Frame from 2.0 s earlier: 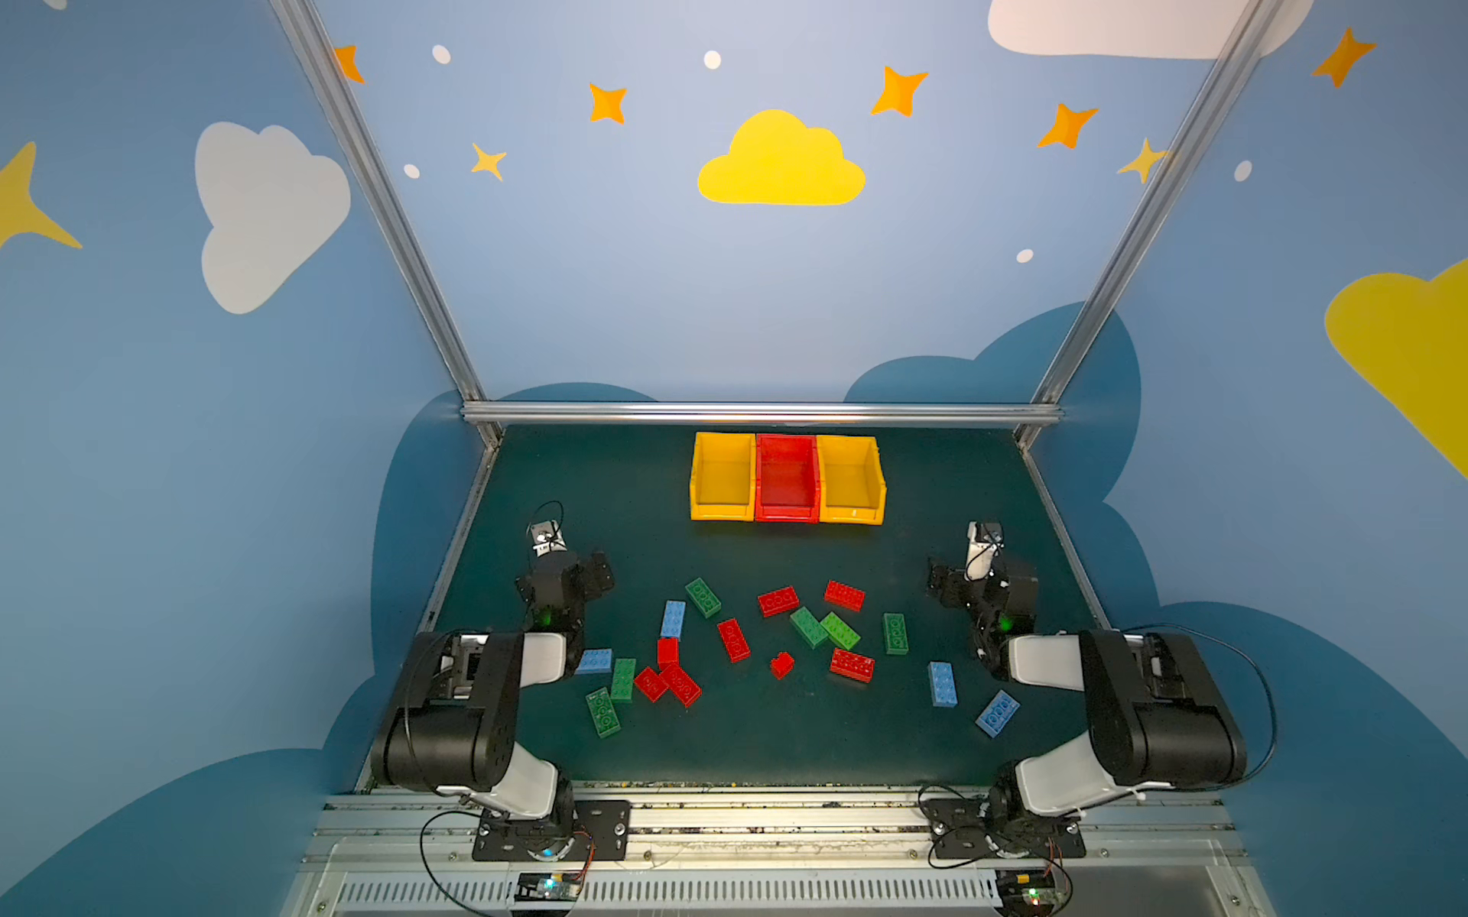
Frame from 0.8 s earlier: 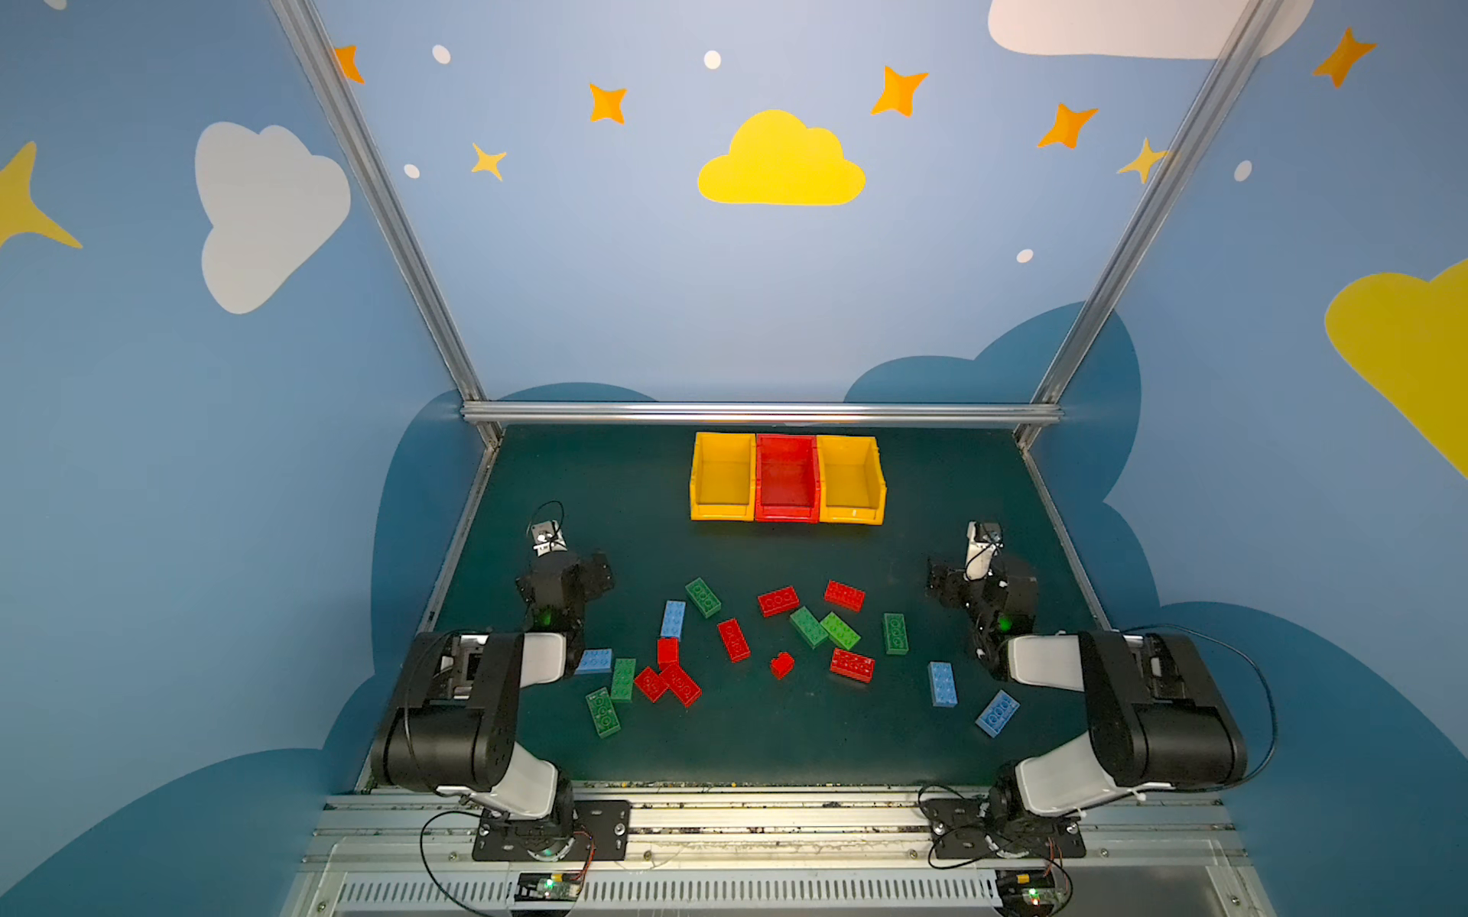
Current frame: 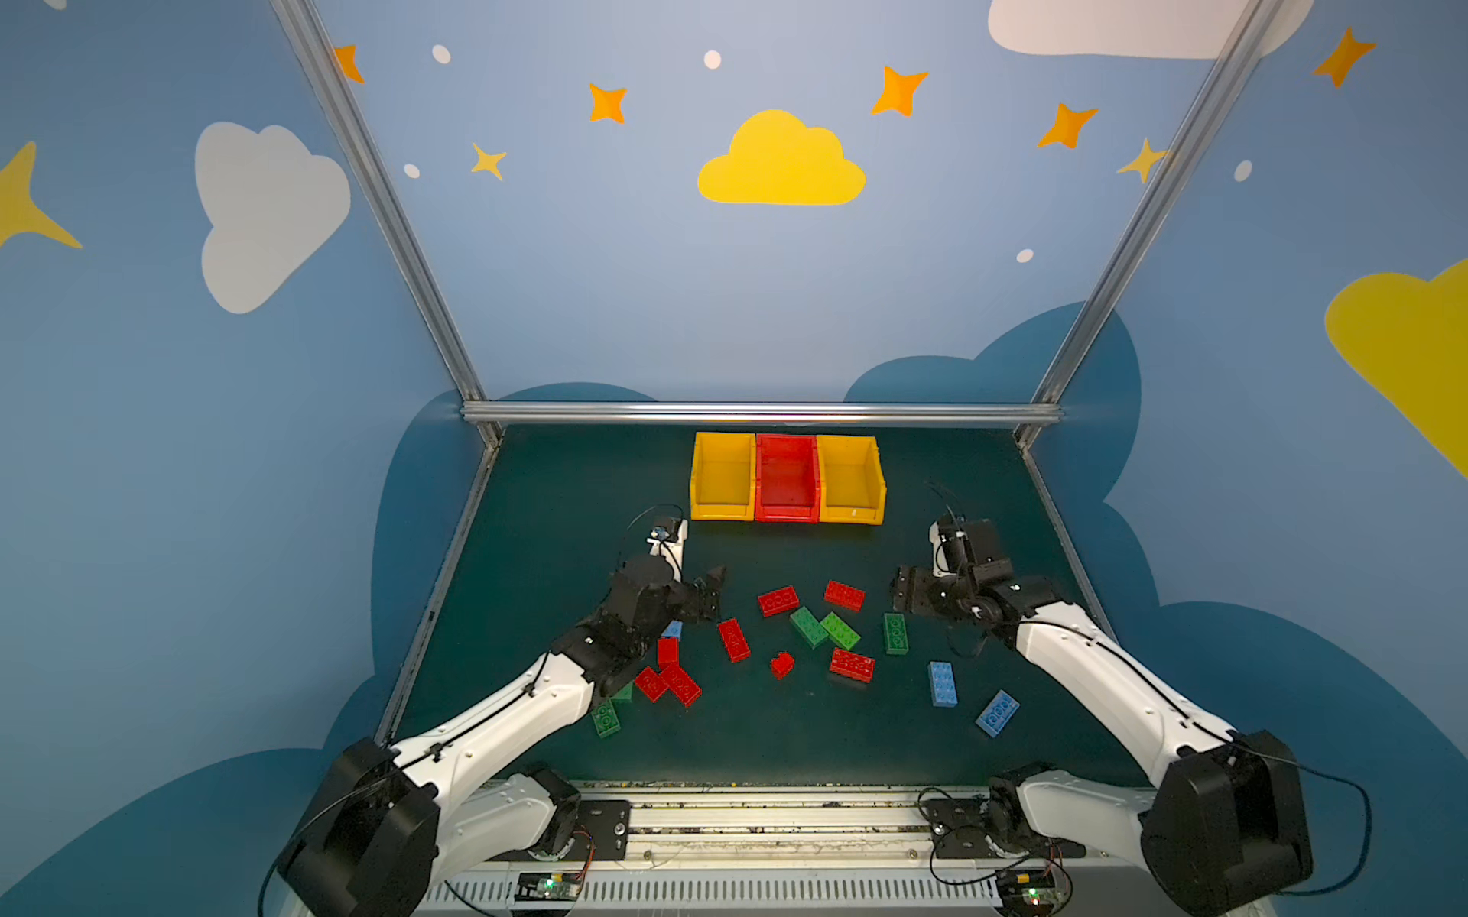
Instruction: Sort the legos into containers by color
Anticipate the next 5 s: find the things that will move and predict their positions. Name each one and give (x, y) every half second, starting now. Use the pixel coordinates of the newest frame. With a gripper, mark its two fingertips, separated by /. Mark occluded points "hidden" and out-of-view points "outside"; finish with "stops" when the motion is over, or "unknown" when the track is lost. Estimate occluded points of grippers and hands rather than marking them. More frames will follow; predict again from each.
red lego brick: (844, 596) (844, 596) (844, 596) (844, 596) (844, 596) (844, 594) hidden (849, 472) hidden (849, 472) (849, 472)
left gripper: (640, 587)/(718, 594) (645, 630)/(716, 637) (640, 635)/(711, 642) (640, 635)/(711, 642) (640, 635)/(711, 642) (655, 621)/(726, 630) (689, 599)/(757, 613) (706, 599)/(771, 617) (670, 642)/(745, 651) (619, 672)/(699, 674) (613, 676)/(694, 676)
right gripper: (897, 587)/(973, 587) (842, 587)/(904, 594) (826, 580)/(878, 596) (827, 587)/(869, 599) (828, 594)/(860, 603) (835, 536)/(863, 543) (837, 470)/(865, 475) (831, 452)/(880, 461) (810, 493)/(869, 497) (768, 585)/(825, 585) (764, 598)/(810, 594)

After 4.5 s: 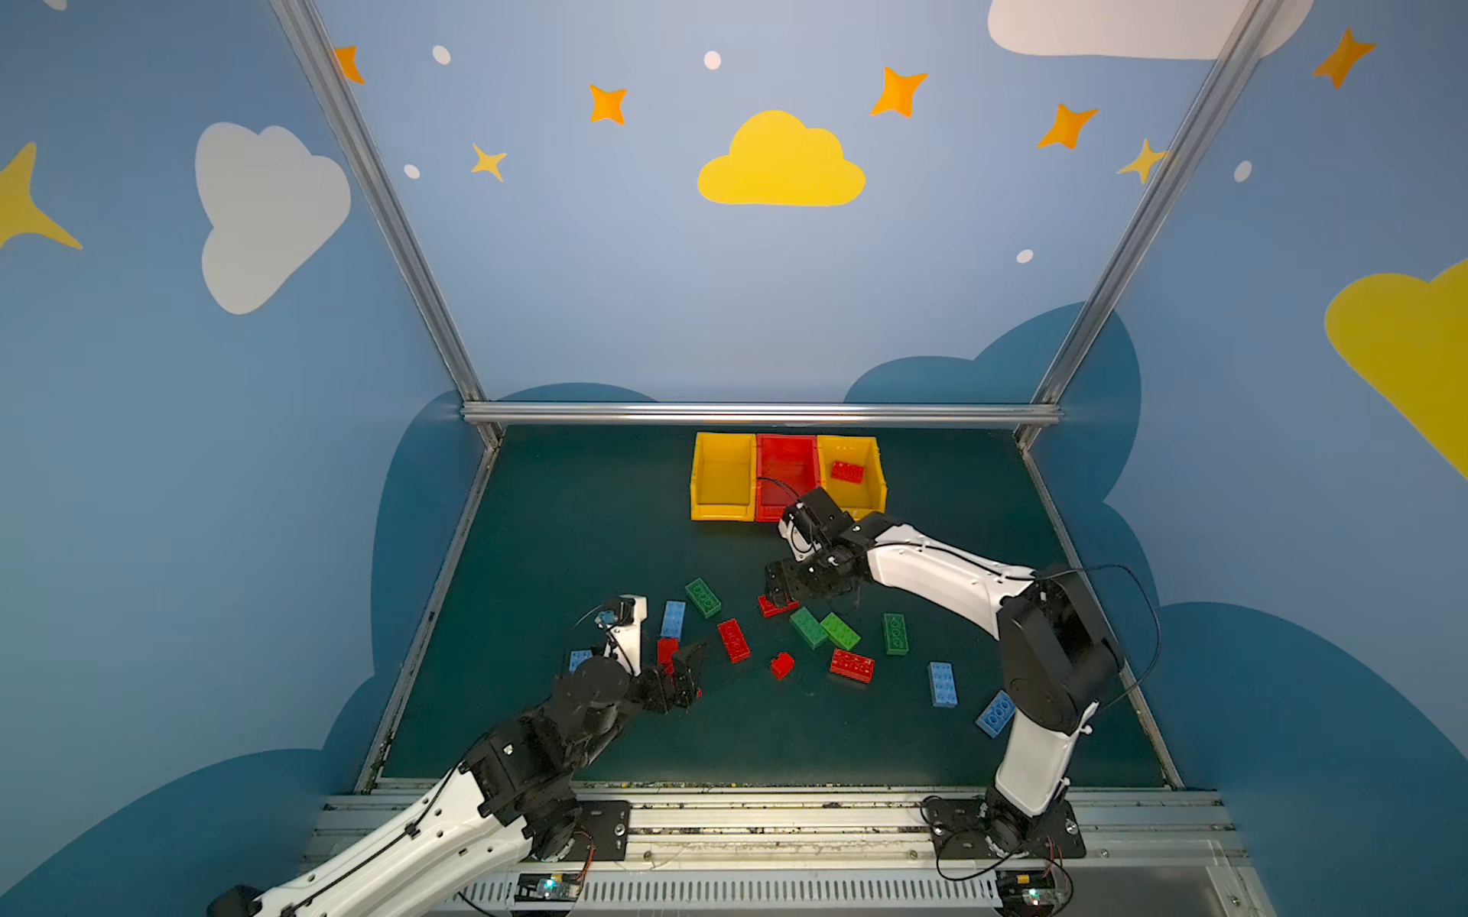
red lego brick: (778, 601) (778, 601) (778, 601) (780, 596) hidden hidden (844, 486) stops
left gripper: (619, 672)/(700, 674) (614, 676)/(694, 676) (608, 681)/(689, 678) (621, 672)/(700, 674) (678, 629)/(748, 641) (707, 600)/(773, 617) (672, 618)/(743, 629) (629, 666)/(706, 669) (619, 680)/(701, 681) stops
right gripper: (768, 585)/(826, 585) (764, 597)/(811, 593) (760, 609)/(797, 602) (774, 588)/(804, 582) (815, 512)/(843, 511) (837, 463)/(872, 465) (827, 489)/(882, 490) (830, 581)/(891, 582) (831, 654)/(887, 665) (829, 662)/(875, 678) (830, 665)/(869, 679)

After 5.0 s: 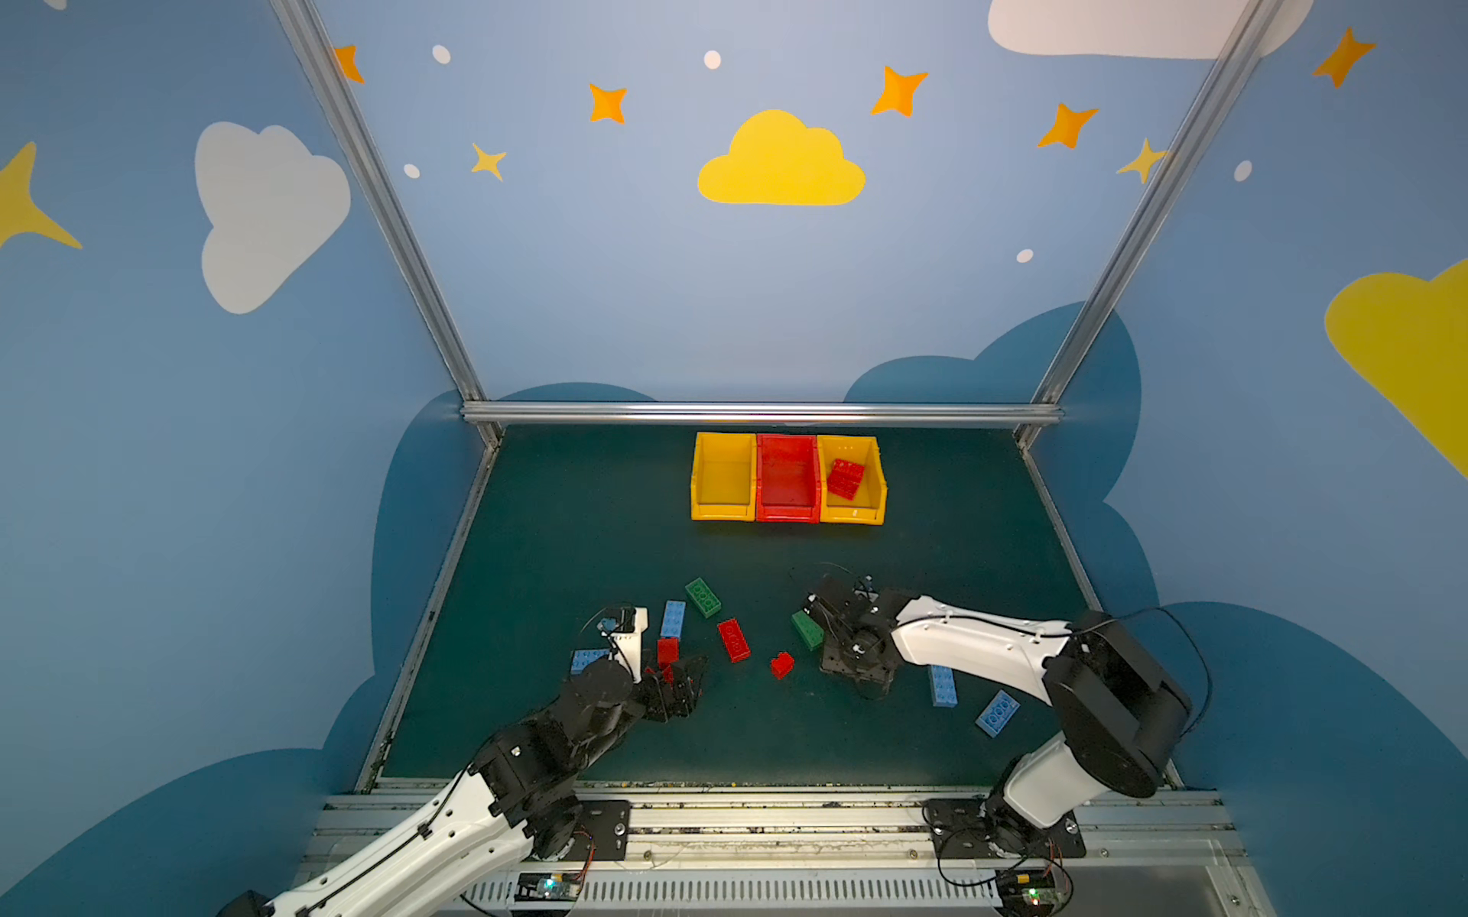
red lego brick: (734, 640) (734, 640) (734, 640) (734, 640) (734, 640) (734, 640) hidden hidden hidden hidden (842, 465)
left gripper: (619, 685)/(700, 685) (656, 653)/(732, 663) (697, 605)/(771, 619) (659, 634)/(735, 641) (620, 662)/(699, 661) (588, 685)/(668, 675) (587, 685)/(667, 676) (598, 677)/(677, 671) (638, 640)/(715, 642) (660, 617)/(734, 623) (630, 640)/(705, 641)
right gripper: (830, 665)/(869, 679) (844, 541)/(878, 550) (833, 465)/(865, 470) (806, 492)/(857, 495) (773, 542)/(832, 540) (727, 630)/(779, 615) (725, 641)/(763, 629) (746, 614)/(775, 606) (803, 520)/(830, 518) (838, 454)/(874, 457) (822, 476)/(877, 478)

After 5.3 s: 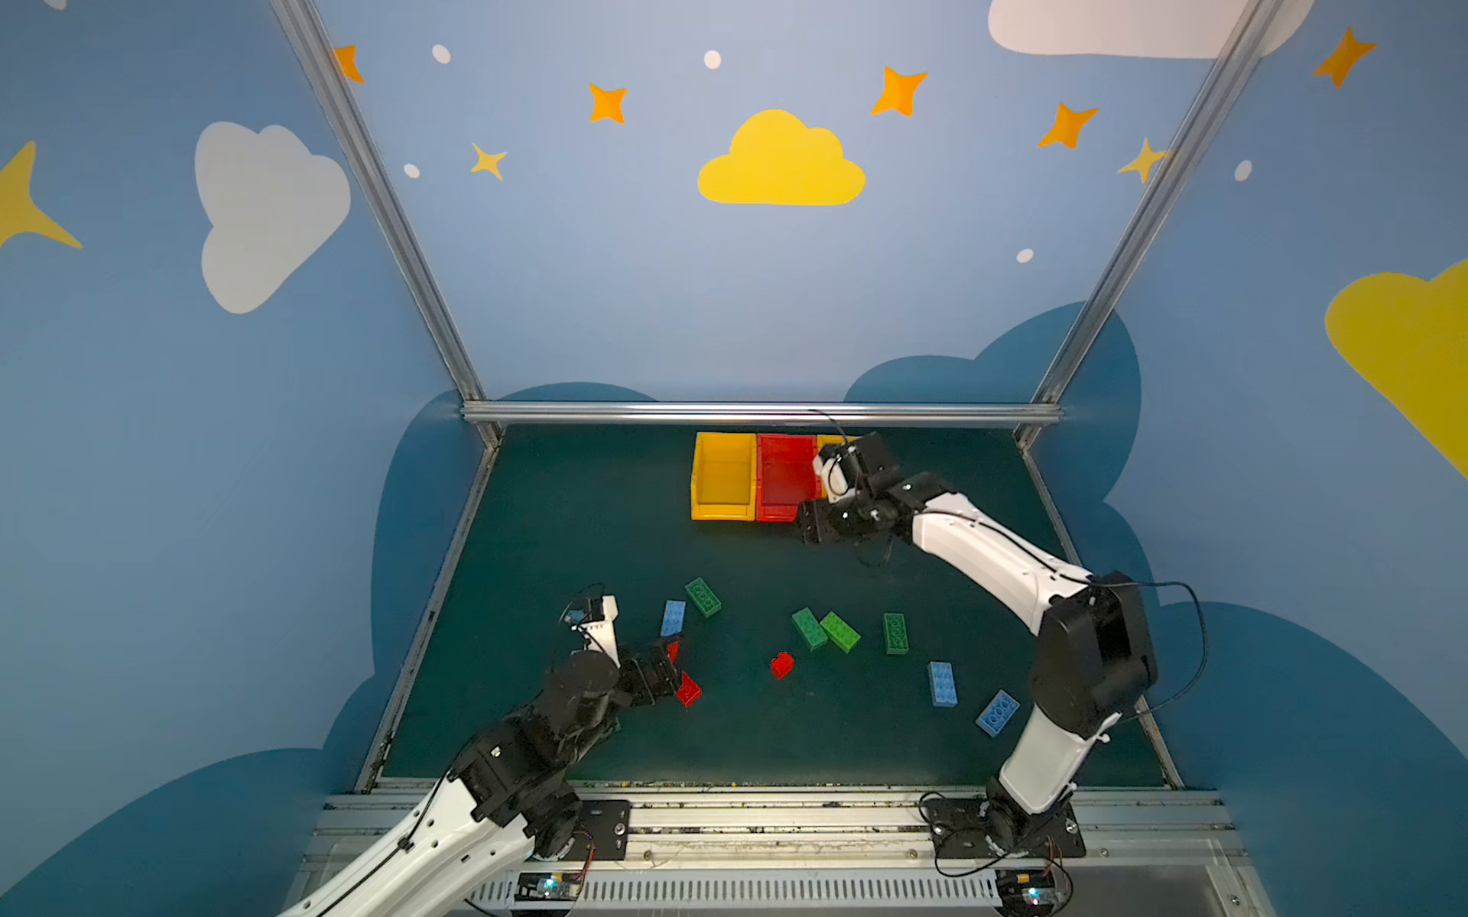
small red lego brick: (782, 665) (782, 665) (782, 665) hidden hidden hidden hidden (849, 486) stops
left gripper: (599, 667)/(677, 663) (604, 674)/(682, 672) (607, 677)/(685, 674) (605, 677)/(683, 673) (619, 660)/(696, 659) (650, 612)/(724, 616) (629, 620)/(702, 618) (588, 673)/(662, 659) (616, 664)/(673, 663) (652, 645)/(694, 650) (654, 651)/(688, 655)
right gripper: (801, 523)/(860, 518) (782, 631)/(837, 620) (771, 666)/(811, 651) (770, 659)/(798, 648) (782, 590)/(809, 582) (834, 472)/(865, 473) (820, 485)/(869, 486) (761, 571)/(823, 561) (789, 601)/(859, 593) (818, 621)/(894, 614) (832, 619)/(908, 614)

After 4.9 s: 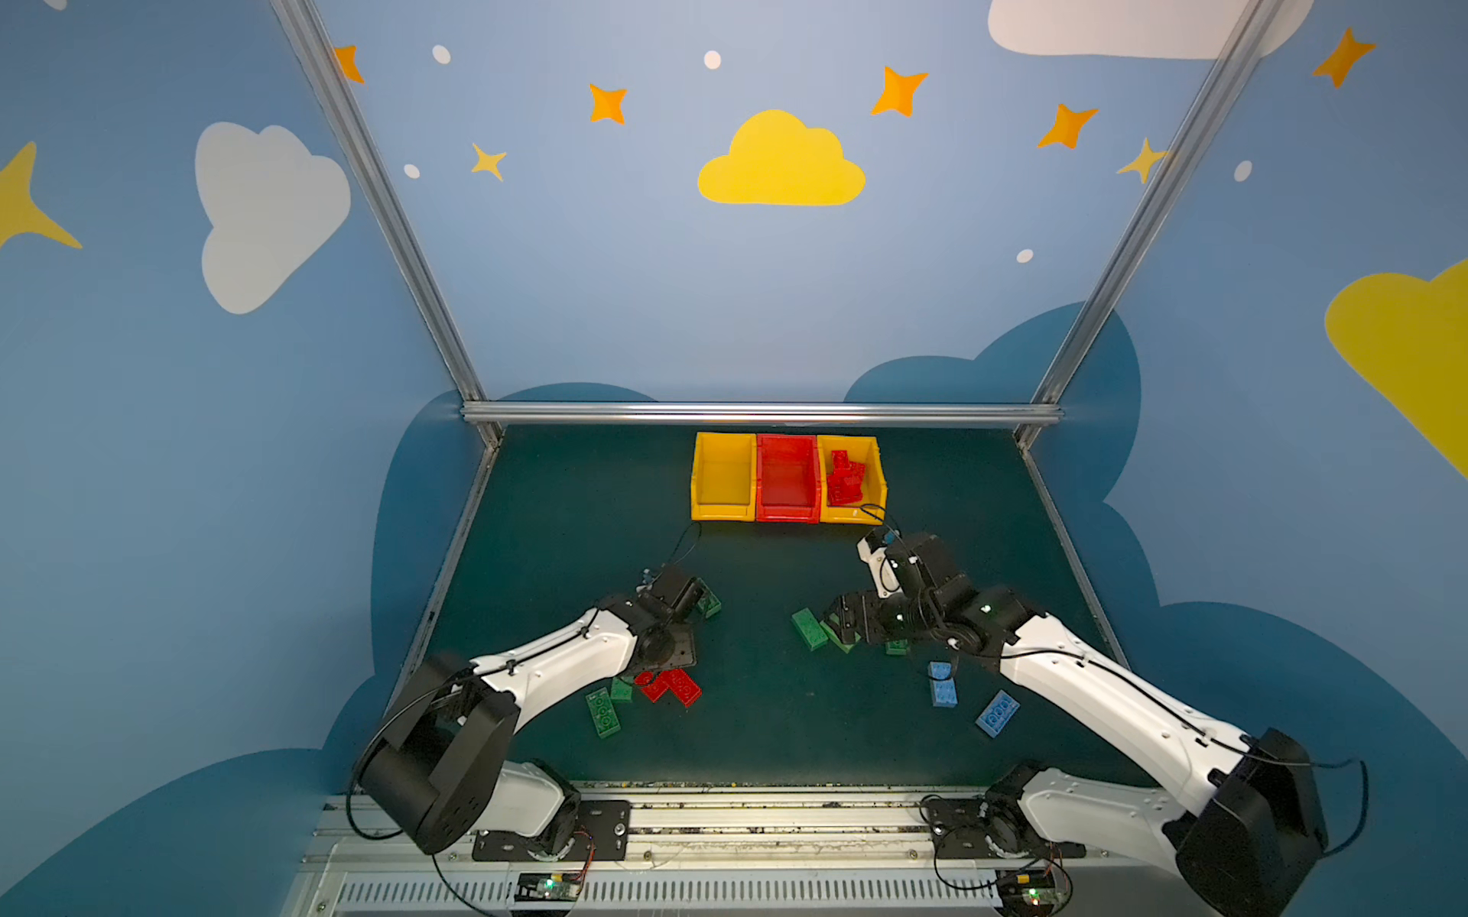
left gripper: (654, 651)/(688, 656) (658, 649)/(686, 653) (706, 595)/(731, 601) (785, 510)/(811, 517) (833, 474)/(862, 481) (821, 463)/(867, 470) (782, 495)/(834, 502) (641, 606)/(703, 603) (567, 681)/(635, 658) (553, 692)/(619, 669) (550, 697)/(617, 672)
right gripper: (830, 619)/(906, 614) (840, 617)/(917, 614) (864, 626)/(946, 624) (886, 635)/(971, 635) (892, 634)/(977, 635) (901, 630)/(986, 632) (880, 634)/(962, 633) (787, 662)/(854, 646) (709, 676)/(764, 651) (679, 695)/(720, 672) (681, 699)/(704, 681)

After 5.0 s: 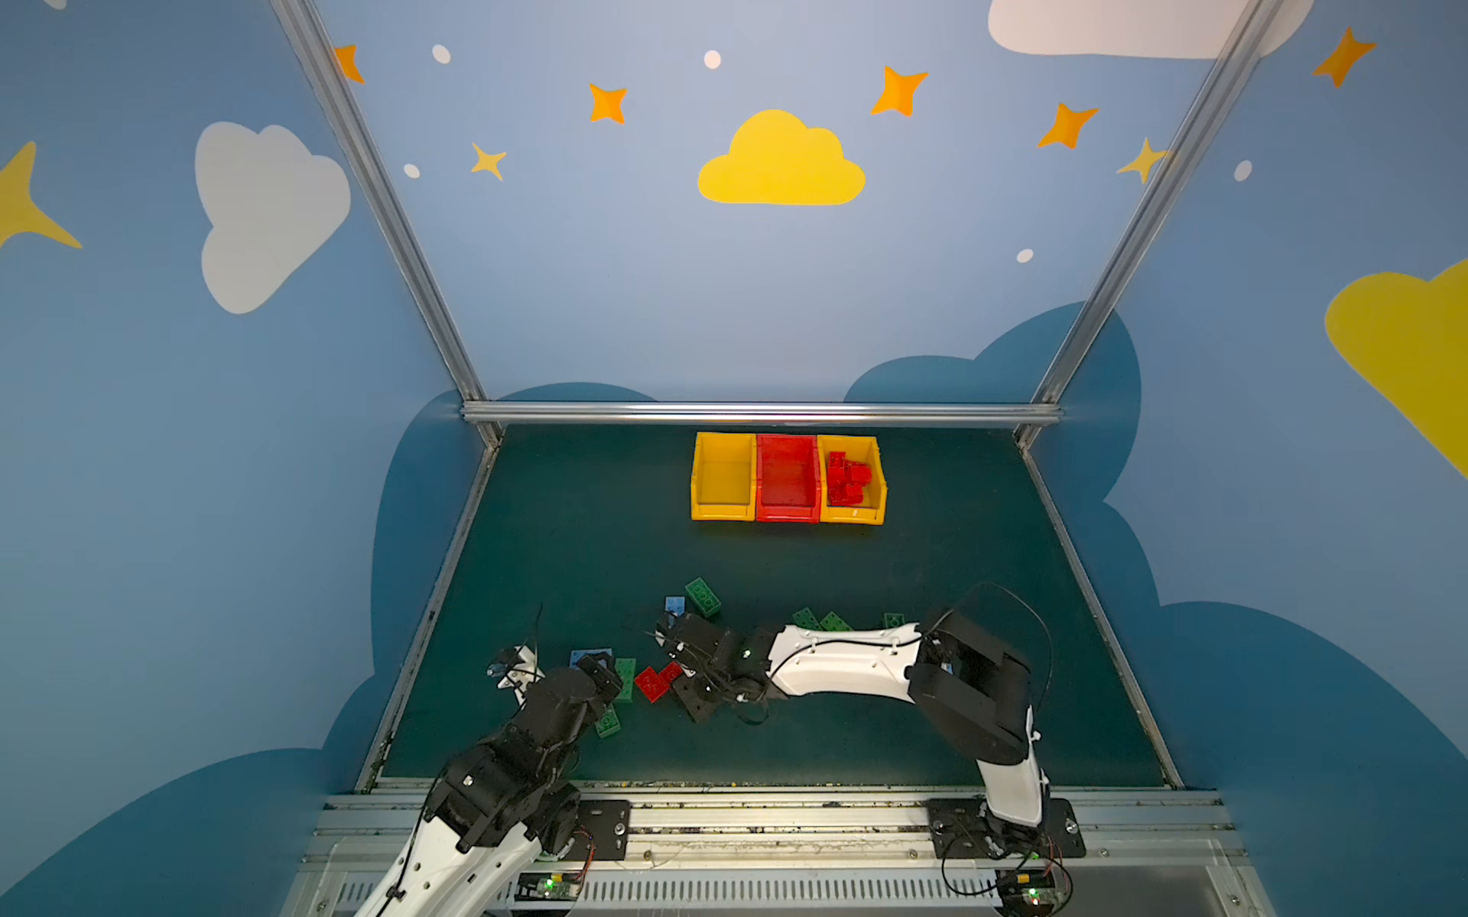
red lego brick: (681, 683) hidden hidden hidden hidden (856, 470) stops
left gripper: (550, 697)/(617, 672) (575, 671)/(640, 655) (600, 645)/(663, 637) (619, 625)/(681, 625) (618, 634)/(678, 633) (626, 646)/(684, 649) (638, 683)/(681, 692) (651, 683)/(681, 699) (682, 649)/(710, 663) (713, 614)/(739, 626) (743, 580)/(768, 589)
right gripper: (681, 699)/(704, 681) (733, 635)/(758, 623) (784, 570)/(812, 565) (826, 511)/(858, 511) (829, 474)/(871, 477) (833, 463)/(888, 465) (830, 536)/(897, 536) (842, 543)/(915, 543) (854, 565)/(930, 566) (866, 588)/(946, 589) (878, 610)/(961, 612)

